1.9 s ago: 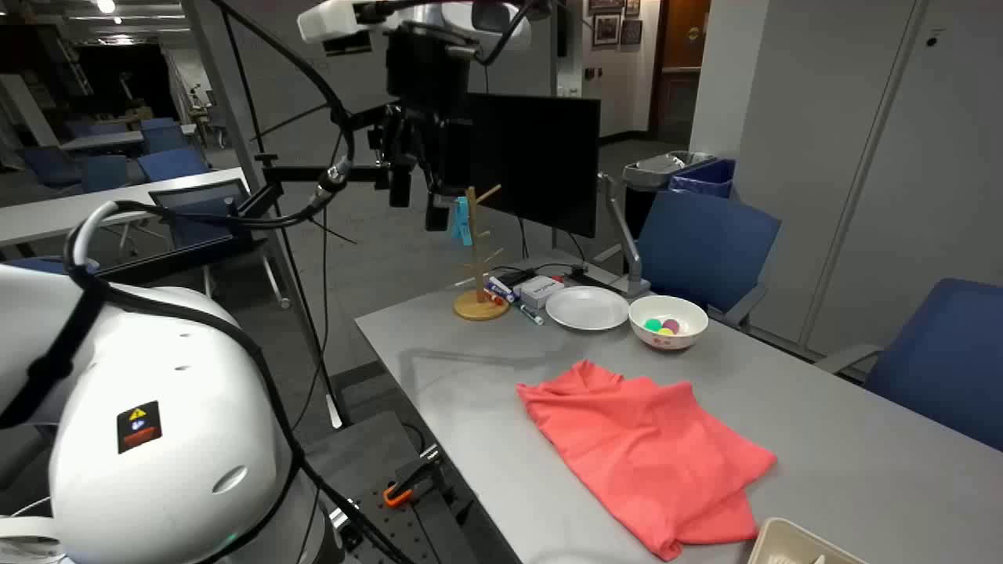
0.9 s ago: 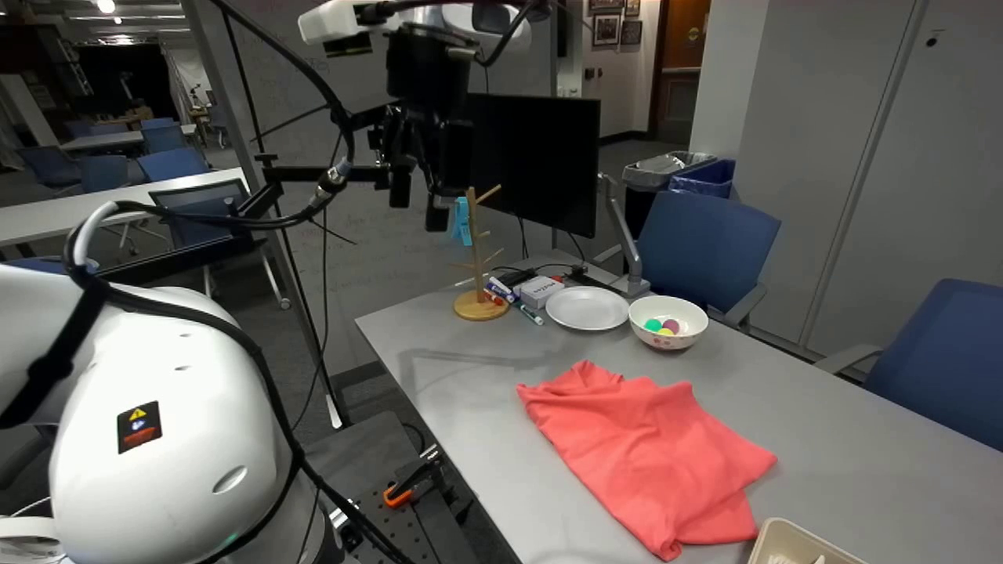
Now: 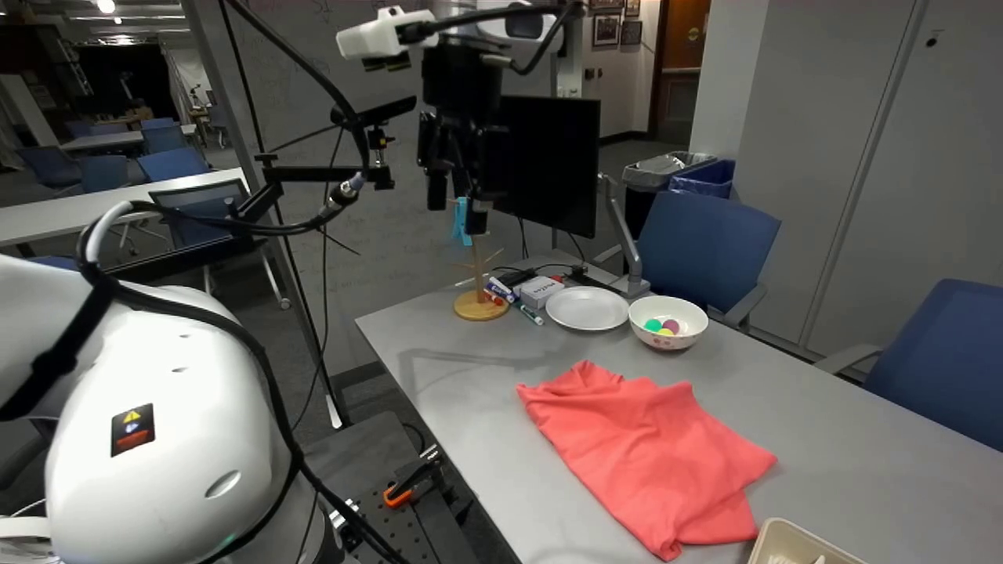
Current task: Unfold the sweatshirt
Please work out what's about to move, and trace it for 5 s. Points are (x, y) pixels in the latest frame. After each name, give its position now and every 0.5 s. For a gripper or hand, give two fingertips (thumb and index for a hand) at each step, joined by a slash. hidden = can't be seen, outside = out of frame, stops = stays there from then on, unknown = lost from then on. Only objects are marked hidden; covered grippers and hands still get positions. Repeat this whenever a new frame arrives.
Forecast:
human hand: outside outside outside outside outside outside outside (35, 371)/(75, 363) (42, 391)/(67, 399) (39, 423)/(56, 437) (34, 425)/(52, 441)
gripper: (472, 233)/(437, 211) (558, 241)/(519, 219) (586, 240)/(546, 218) (591, 252)/(551, 230) (625, 277)/(587, 256) (637, 291)/(600, 269) (635, 306)/(598, 284) (644, 345)/(611, 321) (658, 357)/(626, 335) (662, 370)/(632, 348) (659, 387)/(631, 365)

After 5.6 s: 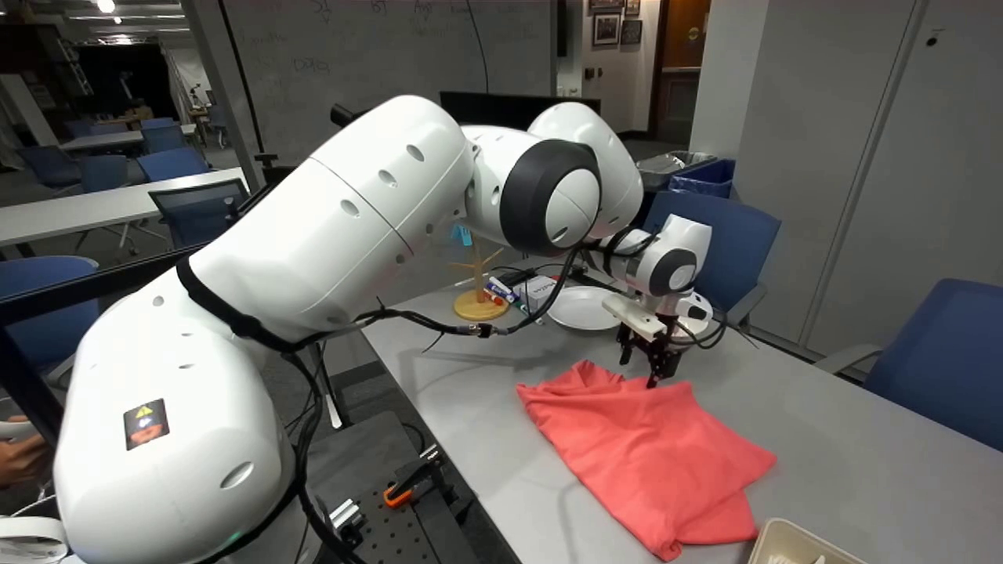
coral red sweatshirt: (647, 453) (647, 453) (647, 451) (644, 447) (639, 446) (631, 449) (620, 451) (608, 451) stops
human hand: (28, 428)/(47, 445) (25, 426)/(46, 442) (6, 398)/(14, 409) outside outside outside outside outside outside outside outside
gripper: (649, 387)/(624, 365) (641, 394)/(624, 377) (633, 383)/(630, 380) (625, 364)/(622, 361) (587, 358)/(584, 355) (528, 384)/(525, 381) (472, 401)/(471, 398) (462, 415)/(454, 399) (480, 412)/(467, 386) stops

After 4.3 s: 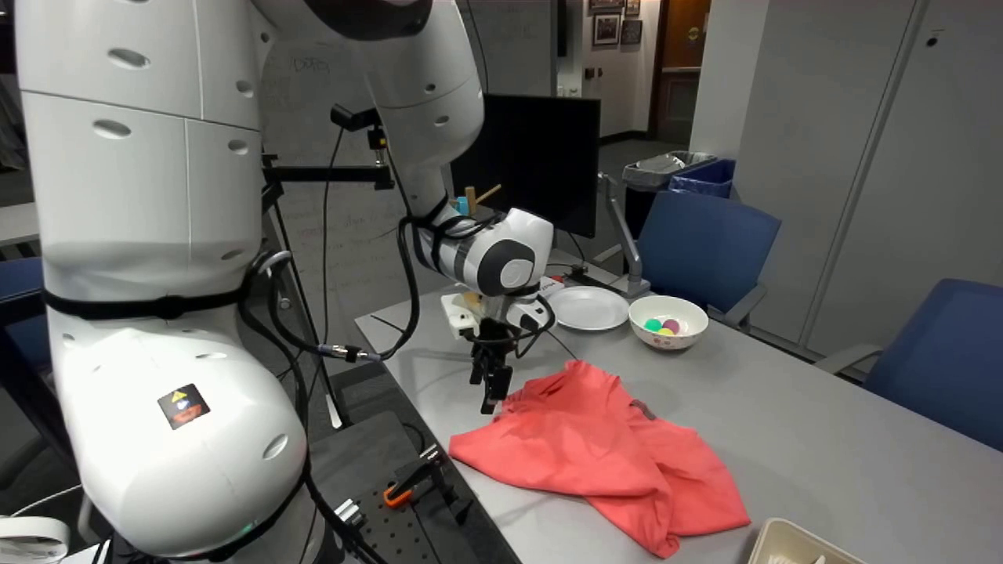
human hand: outside outside outside outside (19, 410)/(36, 428) (17, 421)/(41, 437) (14, 430)/(42, 445) (11, 434)/(40, 447) (14, 425)/(44, 440) (24, 430)/(47, 447) (28, 434)/(50, 451)
gripper: (485, 412)/(475, 385) (484, 413)/(474, 386) (501, 409)/(494, 383) (550, 389)/(542, 365) (588, 386)/(581, 362) (598, 402)/(591, 378) (612, 422)/(605, 398) (613, 431)/(610, 419) (616, 431)/(613, 421) (624, 426)/(618, 402) (626, 424)/(623, 405)

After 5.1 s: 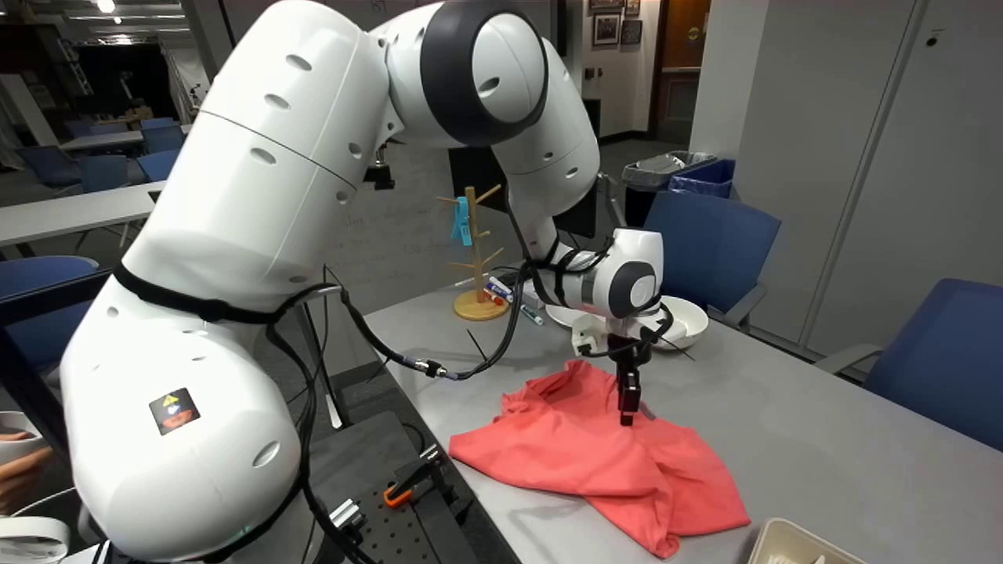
coral red sweatshirt: (608, 451) (608, 451) (608, 451) (606, 452) (597, 461) (587, 469) stops
gripper: (626, 424)/(623, 410) (624, 429)/(622, 413) (623, 423)/(622, 421) (615, 423)/(615, 422) (572, 458)/(572, 457) (546, 484)/(546, 483) (548, 489)/(548, 487) (541, 502)/(542, 501) (525, 511)/(526, 511) (517, 525)/(519, 525) (501, 540)/(503, 539)

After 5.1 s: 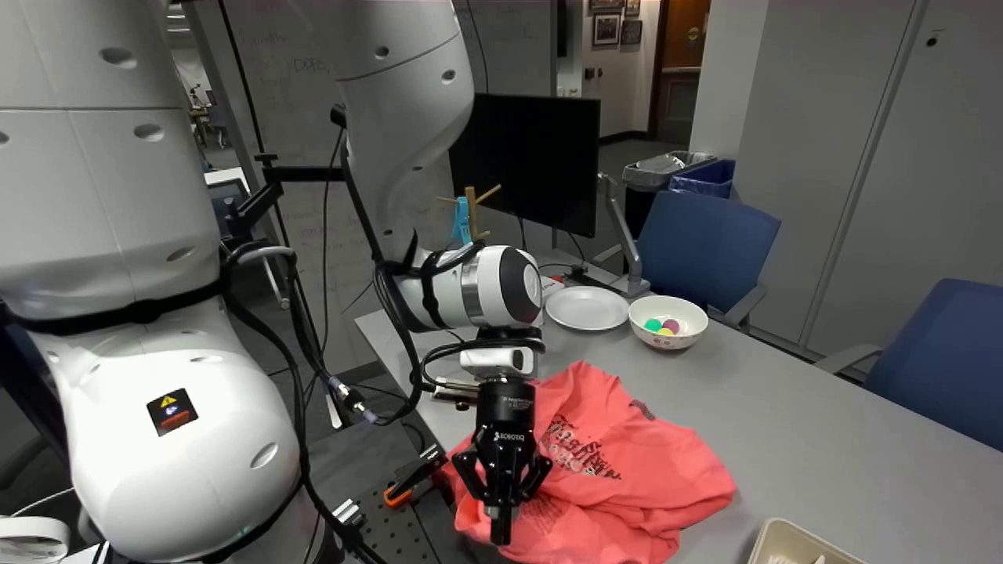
gripper: (499, 541)/(501, 541) (491, 540)/(496, 540) (469, 532)/(518, 537) (497, 509)/(559, 498) (536, 484)/(579, 454) (578, 431)/(607, 392) (577, 430)/(606, 391) (577, 431)/(606, 391) (592, 411)/(614, 370) (632, 338)/(641, 295) (637, 334)/(642, 291)

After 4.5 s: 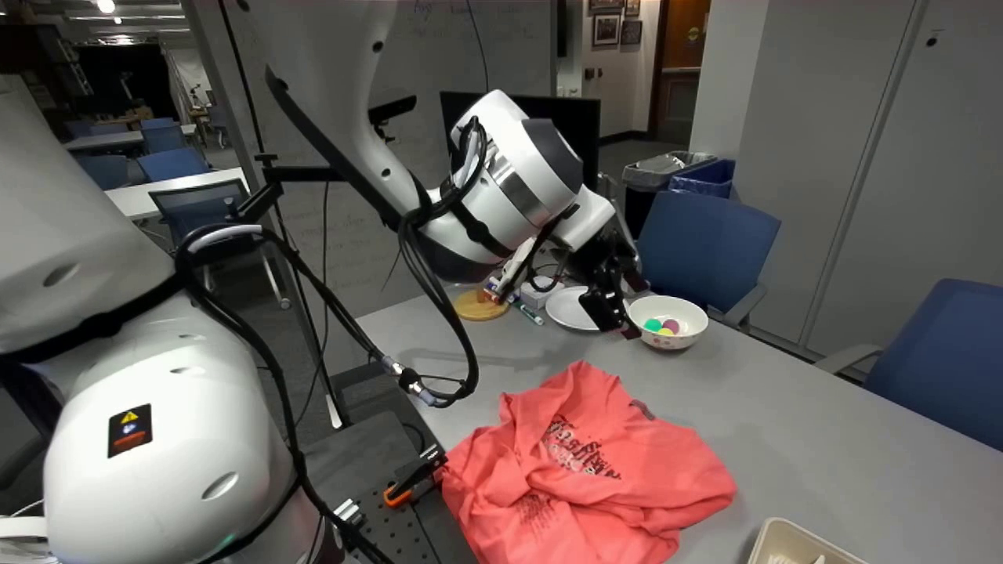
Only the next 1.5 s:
gripper: (634, 335)/(642, 292) (636, 336)/(641, 293) (604, 338)/(606, 301) (570, 287)/(575, 255)

